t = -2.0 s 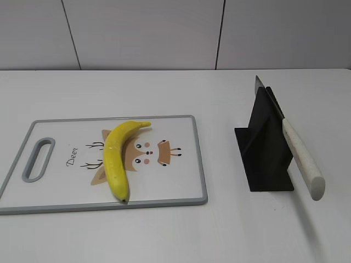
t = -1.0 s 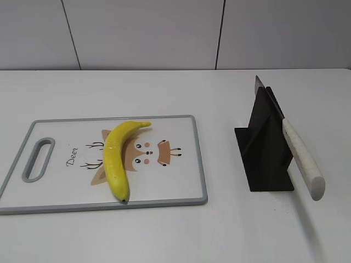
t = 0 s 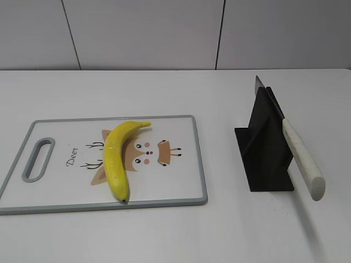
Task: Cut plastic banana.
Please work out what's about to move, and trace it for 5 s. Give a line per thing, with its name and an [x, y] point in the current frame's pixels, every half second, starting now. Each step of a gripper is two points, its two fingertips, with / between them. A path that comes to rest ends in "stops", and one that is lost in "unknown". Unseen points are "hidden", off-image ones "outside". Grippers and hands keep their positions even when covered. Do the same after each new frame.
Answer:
knife with white handle: [287, 134] [287, 134] [287, 134] [287, 134] [288, 134] [289, 129] [290, 102] [274, 82] [229, 65] [211, 74] [173, 85]
robot's left gripper: outside outside outside outside outside outside outside outside outside outside [40, 42]/[44, 69]
robot's right gripper: outside outside outside [300, 146]/[336, 144] [284, 174]/[317, 172] [287, 174]/[300, 174] [292, 131]/[304, 131] [281, 87]/[291, 84] [249, 79]/[253, 72] [231, 80]/[234, 74] [198, 91]/[200, 84]

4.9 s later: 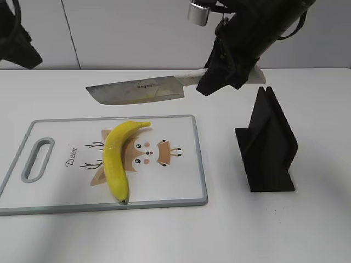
knife with white handle: [175, 86] [158, 80] [152, 82] [144, 87] [139, 86] [135, 87] [130, 91] [126, 106] [129, 122] [134, 135] [138, 140]
robot's left gripper: [26, 38]/[35, 64] [70, 70]/[66, 94] [73, 76]/[69, 98] [66, 62]/[62, 86] [69, 87]/[64, 109] [72, 88]/[70, 104] [61, 98]/[61, 98] [65, 127]/[65, 127] [69, 131]/[69, 131] [78, 146]/[78, 146] [80, 147]/[80, 148]
robot's right gripper: [202, 91]/[203, 84] [179, 84]/[181, 77] [175, 85]/[176, 78] [179, 93]/[179, 85] [172, 88]/[172, 80] [166, 92]/[166, 85] [158, 95]/[159, 88] [162, 114]/[162, 106] [166, 124]/[166, 117] [172, 144]/[172, 137] [176, 152]/[176, 145]

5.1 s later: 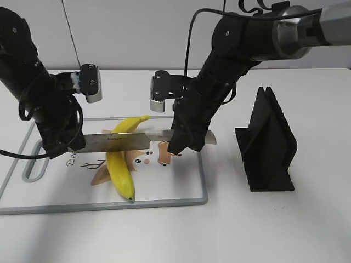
knife with white handle: [138, 140] [138, 139] [137, 99] [180, 80] [223, 61] [267, 53] [305, 81] [308, 91] [302, 104] [296, 117] [289, 119]
robot's left gripper: [81, 148]/[81, 148] [80, 144]/[80, 144] [68, 90]/[69, 97] [50, 27]/[64, 65] outside/[10, 42] outside outside stops
robot's right gripper: [176, 152]/[176, 146] [176, 148]/[176, 142] [177, 113]/[177, 105] [188, 98]/[190, 91] [217, 56]/[226, 53] [272, 57]/[284, 55] [304, 93]/[318, 92] [307, 94]/[322, 94] [306, 113]/[320, 113] [294, 125]/[307, 125] [282, 135]/[294, 135]

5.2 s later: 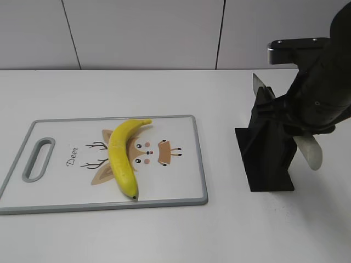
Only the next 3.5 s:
knife with white handle: [286, 119] [285, 126] stops
robot's right gripper: [282, 135]/[294, 135] [271, 136]/[314, 133] [289, 105]/[331, 93] outside outside outside stops

